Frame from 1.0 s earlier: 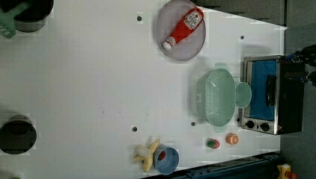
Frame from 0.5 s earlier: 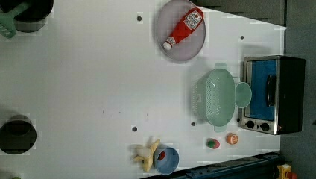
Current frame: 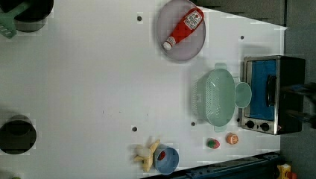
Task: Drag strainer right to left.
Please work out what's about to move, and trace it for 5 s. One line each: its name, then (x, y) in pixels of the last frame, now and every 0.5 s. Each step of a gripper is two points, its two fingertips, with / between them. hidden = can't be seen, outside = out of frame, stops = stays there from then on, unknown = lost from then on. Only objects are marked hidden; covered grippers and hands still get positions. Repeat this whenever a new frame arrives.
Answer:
green oval strainer: (215, 97) (215, 97) (215, 97) (214, 97) (206, 94) (194, 96) (182, 98) (169, 100) (157, 96) (143, 95) (131, 98)
black robot gripper: (281, 89)/(285, 113) (216, 95)/(225, 115) (209, 83)/(210, 104) (206, 83)/(206, 104) (197, 82)/(198, 104) (184, 83)/(185, 105) (170, 85)/(172, 108) (157, 87)/(159, 110) (142, 81)/(143, 106) (125, 80)/(126, 106) (127, 80)/(129, 106)

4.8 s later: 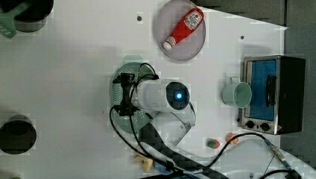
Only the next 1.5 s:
black robot gripper: (113, 81)/(114, 107) (147, 77)/(151, 104) (181, 73)/(189, 101) (211, 70)/(222, 98)

